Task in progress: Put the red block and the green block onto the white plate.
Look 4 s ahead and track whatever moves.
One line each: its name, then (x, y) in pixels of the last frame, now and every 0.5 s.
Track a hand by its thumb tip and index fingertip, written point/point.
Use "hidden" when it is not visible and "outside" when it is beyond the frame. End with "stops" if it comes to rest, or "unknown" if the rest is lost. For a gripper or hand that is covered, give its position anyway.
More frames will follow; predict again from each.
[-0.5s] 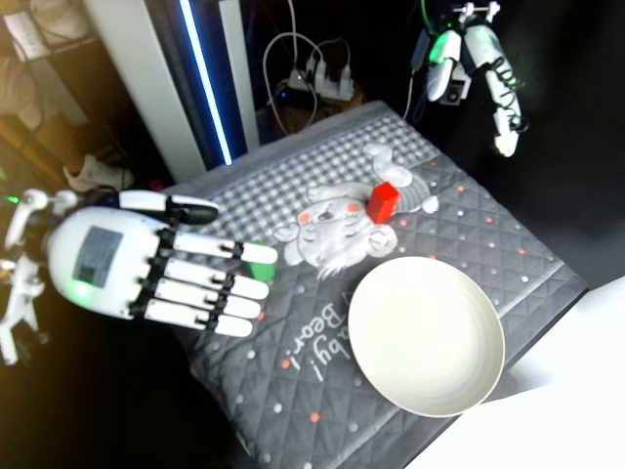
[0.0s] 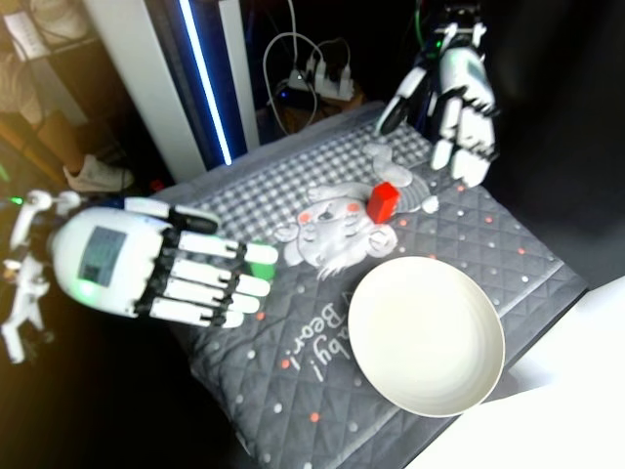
red block: (383, 202) (383, 202) (383, 202) (383, 202) (384, 203) (386, 205) (410, 218) (466, 276) (486, 311)
green block: (260, 261) (260, 261) (260, 261) (260, 261) (260, 261) (260, 258) (309, 262) (389, 284) (417, 289)
left robot hand: (217, 226)/(276, 255) (223, 228)/(284, 255) (229, 231)/(291, 255) (234, 239)/(289, 262) (242, 248)/(293, 271) (248, 247)/(291, 269) (301, 250)/(345, 271) (384, 272)/(429, 296) (406, 254)/(480, 292)
right robot hand: (379, 134)/(436, 167) (373, 157)/(416, 196) (367, 179)/(396, 224) (368, 189)/(403, 235) (371, 193)/(391, 233) (376, 198)/(383, 218) (397, 206)/(404, 222) (447, 259)/(475, 281) (466, 277)/(527, 323)

